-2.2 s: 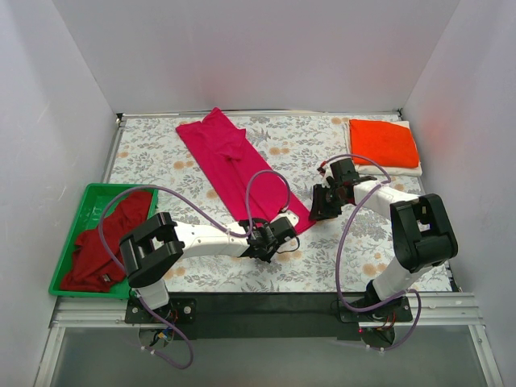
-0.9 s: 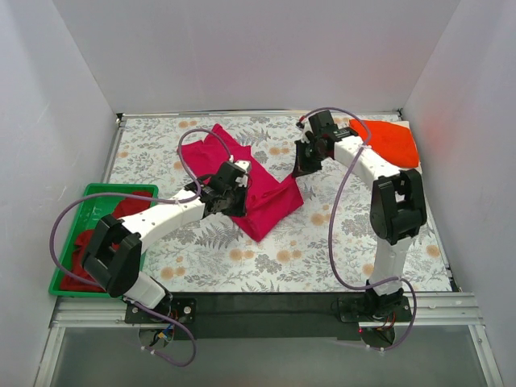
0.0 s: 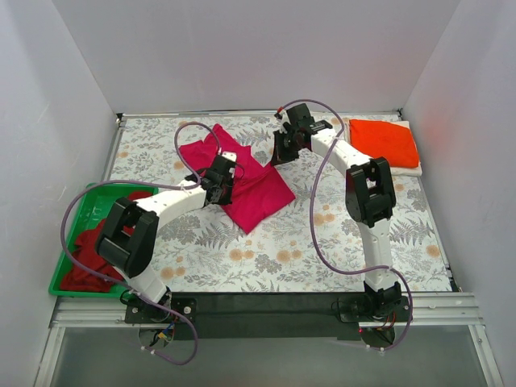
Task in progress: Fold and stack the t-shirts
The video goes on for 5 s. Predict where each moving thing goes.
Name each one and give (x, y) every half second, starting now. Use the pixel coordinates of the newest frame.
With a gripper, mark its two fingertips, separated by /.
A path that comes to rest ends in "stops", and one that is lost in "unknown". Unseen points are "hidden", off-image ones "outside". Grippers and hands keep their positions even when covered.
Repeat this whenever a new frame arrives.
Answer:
magenta t-shirt: (238, 177) (237, 177) (237, 177) (237, 177) (237, 177) (237, 177) (247, 187) (253, 199) (256, 210) stops
robot's left gripper: (222, 199)/(225, 199) (215, 196)/(222, 197) (205, 191)/(232, 186) (224, 236)/(245, 223) (235, 237)/(249, 227) (241, 232)/(244, 231) (239, 240)/(242, 239) (217, 269)/(229, 266) (222, 247)/(232, 244) (229, 253)/(237, 251) (225, 257)/(233, 255)
robot's right gripper: (271, 165)/(271, 165) (263, 160)/(269, 159) (278, 179)/(287, 178) (293, 200)/(302, 201) (288, 197)/(296, 199) (292, 197)/(293, 197) (298, 208)/(299, 208) (305, 250)/(311, 250) (272, 221)/(276, 219) (266, 231)/(269, 228) (277, 193)/(282, 191)

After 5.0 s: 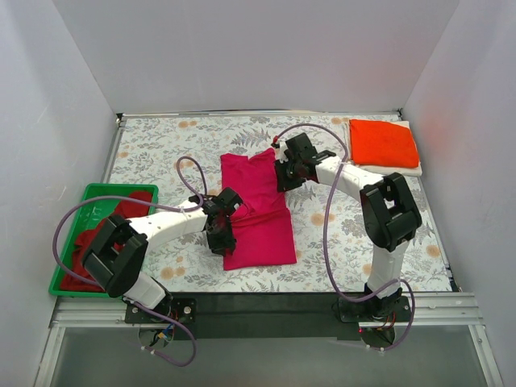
robot's left gripper: (224, 255)/(232, 253) (231, 236)/(238, 234) (232, 223)/(238, 222) (231, 214)/(237, 213) (219, 210)/(237, 206) (202, 255)/(223, 248) (208, 260)/(227, 254) (212, 258)/(228, 254) (217, 256)/(226, 254) (222, 255)/(226, 254) (234, 259)/(237, 258)
robot's right gripper: (277, 191)/(282, 189) (284, 206)/(289, 204) (288, 214)/(293, 212) (288, 219)/(292, 217) (284, 225)/(288, 223) (281, 247)/(288, 241) (284, 258)/(291, 249) (283, 261)/(290, 250) (280, 262)/(285, 251) (287, 258)/(304, 246) (288, 257)/(303, 254)

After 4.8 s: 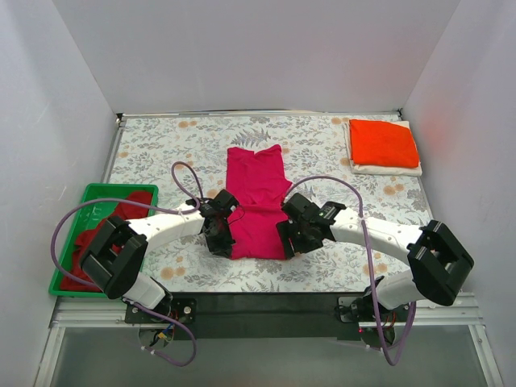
magenta t-shirt: (257, 205) (258, 206) (258, 207) (257, 207) (257, 208) (259, 214) (260, 223) (258, 207) (257, 203) (257, 201) (255, 199)
robot's left gripper: (228, 257)/(231, 256) (231, 261)/(235, 260) (229, 262)/(232, 261) (228, 263)/(232, 262) (227, 264)/(230, 263) (226, 267)/(229, 266) (231, 267)/(234, 266) (220, 213)/(223, 211) (219, 191)/(222, 190) (219, 187)/(222, 185) (219, 184)/(224, 181)
robot's right gripper: (287, 256)/(303, 251) (289, 259)/(302, 256) (293, 257)/(302, 256) (292, 259)/(299, 258) (290, 260)/(293, 259) (297, 261)/(298, 261) (303, 258)/(303, 257) (291, 195)/(292, 194) (286, 175)/(287, 175) (285, 175)/(285, 175) (283, 175)/(290, 174)

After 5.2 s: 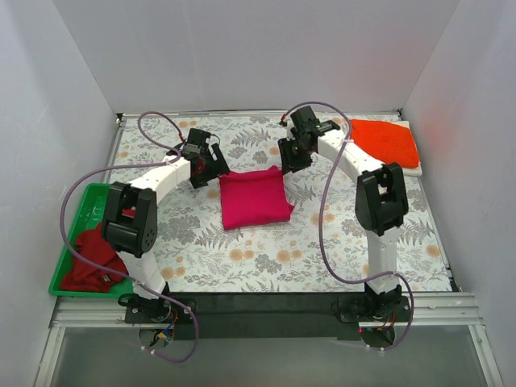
robot's left gripper: (208, 184)/(227, 174) (223, 183)/(230, 181) (228, 174)/(236, 171) (229, 169)/(237, 164) (228, 171)/(237, 165) (227, 177)/(234, 172) (233, 213)/(235, 212) (231, 214)/(233, 212) (224, 215)/(230, 211) (217, 206)/(237, 196) (240, 203)/(264, 207)
robot's right gripper: (282, 174)/(291, 172) (262, 181)/(268, 178) (266, 169)/(271, 169) (257, 160)/(261, 161) (269, 168)/(271, 169) (244, 185)/(245, 185) (247, 214)/(247, 214) (265, 220)/(265, 220) (279, 203)/(279, 203) (267, 160)/(267, 160) (279, 168)/(284, 169)

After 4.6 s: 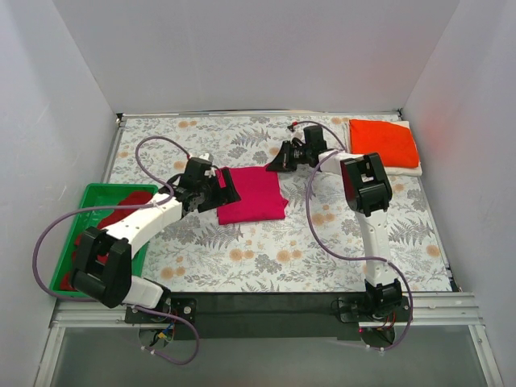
magenta t-shirt: (252, 194) (252, 193) (252, 192) (250, 191) (248, 188) (254, 190) (255, 190) (255, 190) (278, 180) (319, 154) (360, 127)
robot's left gripper: (218, 206)/(240, 199) (261, 201)/(282, 211) (277, 214)/(287, 227) (280, 217)/(282, 220) (268, 216)/(270, 218) (280, 207)/(283, 209) (285, 210)/(287, 212) (290, 212)/(293, 214) (273, 193)/(294, 200) (192, 188)/(218, 185) (195, 199)/(220, 197)
robot's right gripper: (267, 168)/(268, 169) (292, 163)/(303, 166) (317, 193)/(336, 198) (312, 203)/(330, 210) (287, 200)/(301, 208) (284, 201)/(296, 209) (271, 201)/(281, 208) (266, 201)/(271, 203) (288, 185)/(289, 185) (329, 141)/(331, 140) (366, 123)/(367, 123)

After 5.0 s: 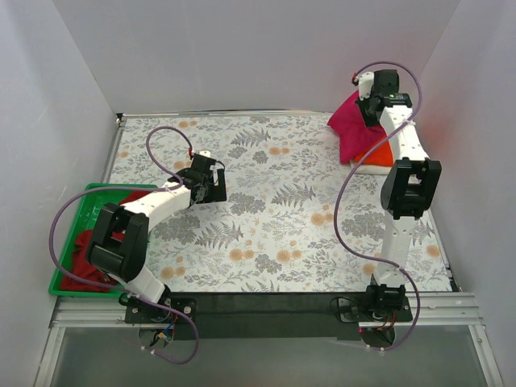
magenta t-shirt: (360, 127) (370, 131) (375, 133) (376, 133) stops
robot's right gripper: (368, 123)/(370, 123) (387, 130)/(389, 129) (385, 137)/(388, 136) (395, 127)/(403, 125) (389, 132)/(406, 131) (353, 130)/(364, 130) (353, 150)/(363, 152) (390, 104)/(401, 107) (379, 125)/(389, 130) (388, 132)/(400, 137) (386, 147)/(399, 153)

